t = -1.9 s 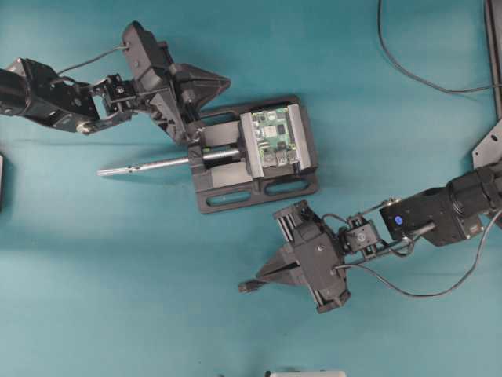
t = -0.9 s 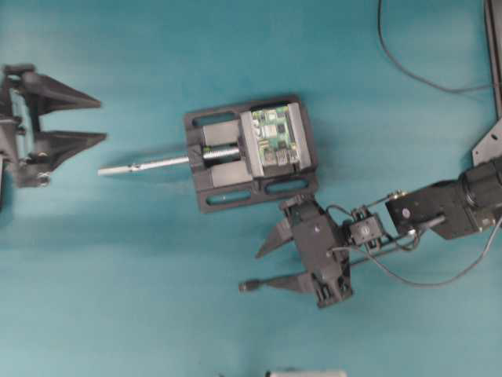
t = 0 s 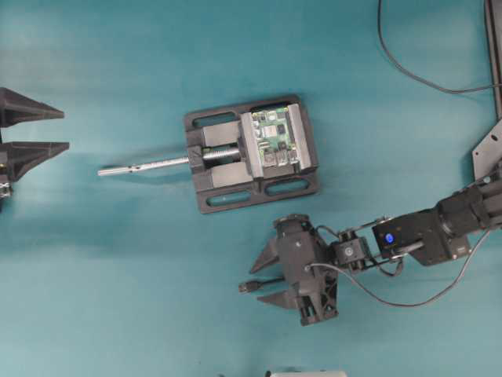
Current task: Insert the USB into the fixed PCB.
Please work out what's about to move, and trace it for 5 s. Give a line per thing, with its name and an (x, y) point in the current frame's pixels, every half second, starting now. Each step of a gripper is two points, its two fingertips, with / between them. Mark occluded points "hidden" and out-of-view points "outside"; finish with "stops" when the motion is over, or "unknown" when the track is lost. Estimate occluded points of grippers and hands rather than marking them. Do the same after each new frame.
black USB cable plug: (249, 286) (247, 282) (248, 279) (251, 277) (254, 276) (266, 232) (312, 191) (311, 187) (306, 185) (302, 181) (300, 176)
right gripper: (249, 273)/(256, 298) (248, 274)/(253, 290) (249, 274)/(251, 284) (251, 273)/(253, 282) (254, 272)/(255, 280) (268, 228)/(266, 235) (318, 190)/(311, 196) (317, 186)/(308, 191) (311, 183)/(301, 188) (308, 180)/(297, 184) (305, 176)/(295, 180)

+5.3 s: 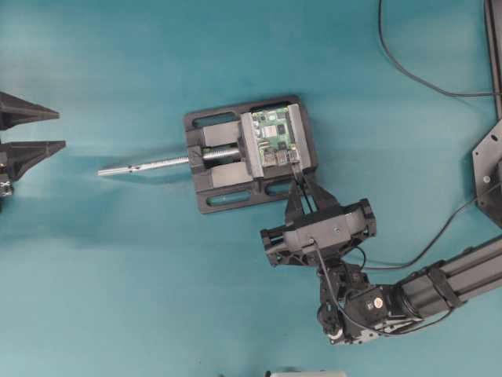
right gripper: (304, 174)/(293, 177) (303, 173)/(293, 176) (303, 172)/(293, 175) (303, 172)/(293, 175) (303, 171)/(293, 174) (303, 170)/(292, 173) (302, 168)/(291, 171) (301, 165)/(290, 169) (301, 164)/(290, 167) (301, 161)/(289, 164) (300, 158)/(288, 161)

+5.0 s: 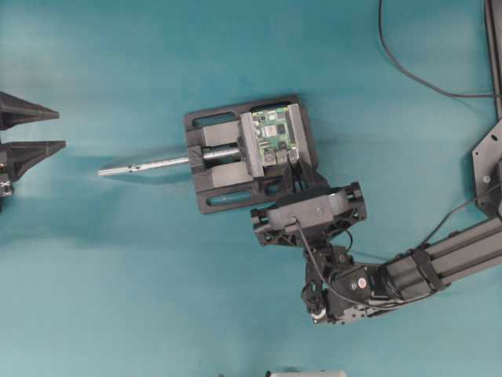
right gripper: (300, 158)/(288, 161) (300, 159)/(288, 162) (302, 161)/(287, 165) (303, 163)/(286, 167) (325, 133)/(310, 145) (349, 103)/(333, 123) (371, 88)/(358, 111) (392, 101)/(384, 120) (413, 114)/(409, 128) (413, 123)/(410, 136) (412, 131)/(410, 143)

